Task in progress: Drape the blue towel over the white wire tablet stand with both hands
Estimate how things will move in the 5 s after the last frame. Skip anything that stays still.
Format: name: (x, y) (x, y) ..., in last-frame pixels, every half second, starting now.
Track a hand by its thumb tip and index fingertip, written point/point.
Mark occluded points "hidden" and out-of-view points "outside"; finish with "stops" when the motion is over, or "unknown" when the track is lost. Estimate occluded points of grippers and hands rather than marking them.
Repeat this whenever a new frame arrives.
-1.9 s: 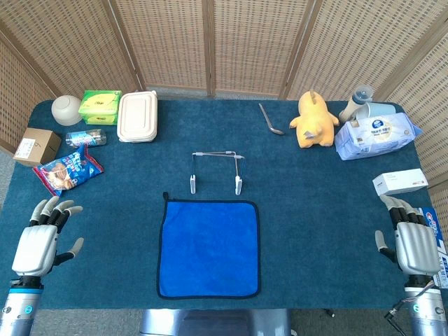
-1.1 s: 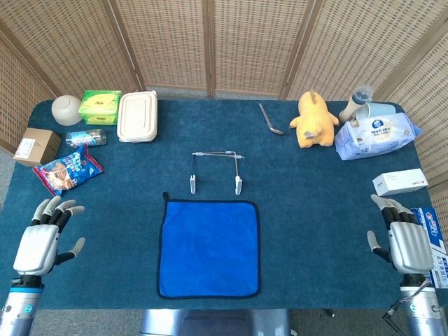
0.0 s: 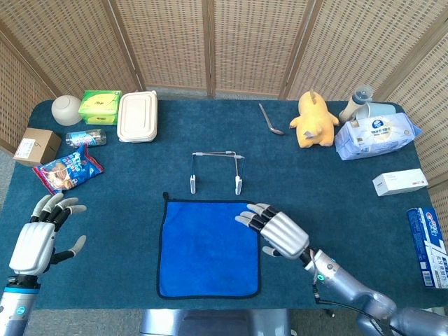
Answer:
right robot hand: (263, 249)/(236, 218) (257, 250)/(227, 225) (257, 248)/(228, 224) (258, 246)/(230, 223) (253, 246)/(223, 223) (244, 247)/(214, 226) (238, 245)/(208, 223) (249, 243)/(218, 220) (258, 245)/(228, 223) (251, 247)/(219, 225) (245, 247)/(214, 225)

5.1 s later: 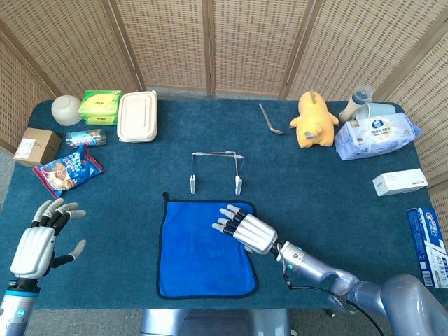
left robot hand: (84, 241)/(85, 213) (85, 241)/(86, 212) (85, 241)/(87, 213) (85, 241)/(87, 213) (84, 242)/(85, 213) (83, 242)/(84, 213) (84, 242)/(84, 213) (85, 242)/(86, 213) (87, 241)/(90, 213) (104, 242)/(112, 216) (131, 249)/(146, 227)
right robot hand: (244, 247)/(213, 225) (242, 244)/(211, 222) (238, 239)/(213, 222) (235, 239)/(213, 225) (232, 243)/(208, 230) (228, 244)/(203, 231) (229, 244)/(208, 234) (230, 244)/(222, 244) stops

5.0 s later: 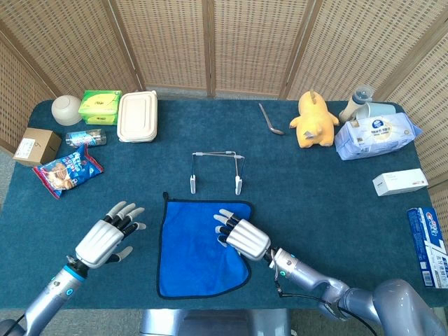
left robot hand: (131, 249)/(146, 227) (147, 250)/(164, 229) (154, 249)/(174, 226) (159, 247)/(181, 224) (161, 247)/(183, 223) (160, 248)/(182, 226) (165, 248)/(188, 226) (170, 247)/(192, 228) (175, 246)/(195, 230) (175, 244)/(185, 238) (170, 239)/(175, 236)
right robot hand: (230, 245)/(225, 246) (233, 244)/(228, 244) (234, 242)/(229, 243) (234, 242)/(230, 242) stops

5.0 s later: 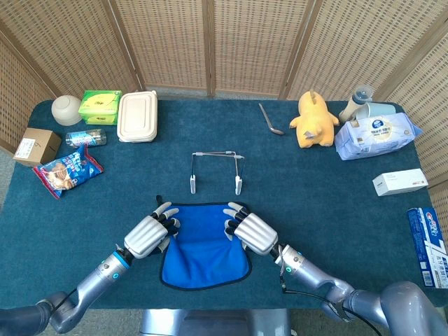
blue towel: (204, 245) (205, 221) (211, 183) (219, 157) (220, 152) (222, 153) (221, 153) (219, 154) (213, 158) (212, 159) (209, 157)
left robot hand: (170, 239)/(175, 236) (160, 213)/(166, 211) (152, 172)/(161, 171) (158, 143)/(168, 141) (163, 138)/(174, 137) (171, 140)/(181, 138) (175, 139)/(184, 137) (175, 139)/(184, 137) (169, 141)/(178, 139) (167, 142)/(176, 140) (164, 139)/(173, 138)
right robot hand: (237, 239)/(231, 239) (247, 213)/(239, 214) (268, 172)/(258, 172) (279, 144)/(269, 144) (277, 141)/(267, 141) (273, 143)/(263, 142) (266, 143)/(255, 143) (260, 145)/(249, 145) (253, 149)/(244, 150) stops

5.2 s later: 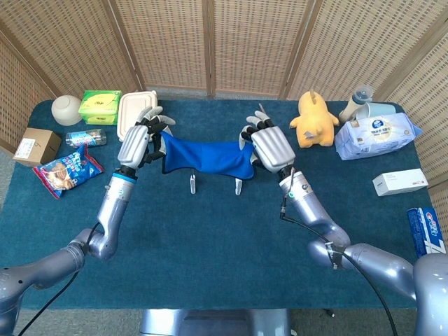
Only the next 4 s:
blue towel: (208, 156) (209, 158) (213, 166) stops
left robot hand: (163, 138)/(172, 136) (164, 141)/(172, 140) (166, 150)/(171, 113) (156, 154)/(163, 116) (147, 154)/(149, 112) (120, 175)/(117, 133) (88, 211)/(81, 173) (54, 252)/(46, 220) (55, 258)/(50, 227)
right robot hand: (251, 148)/(241, 149) (252, 149)/(243, 150) (261, 166)/(242, 131) (269, 167)/(246, 129) (282, 166)/(259, 125) (308, 168)/(295, 126) (337, 188)/(332, 148) (366, 219)/(366, 183) (386, 231)/(389, 196)

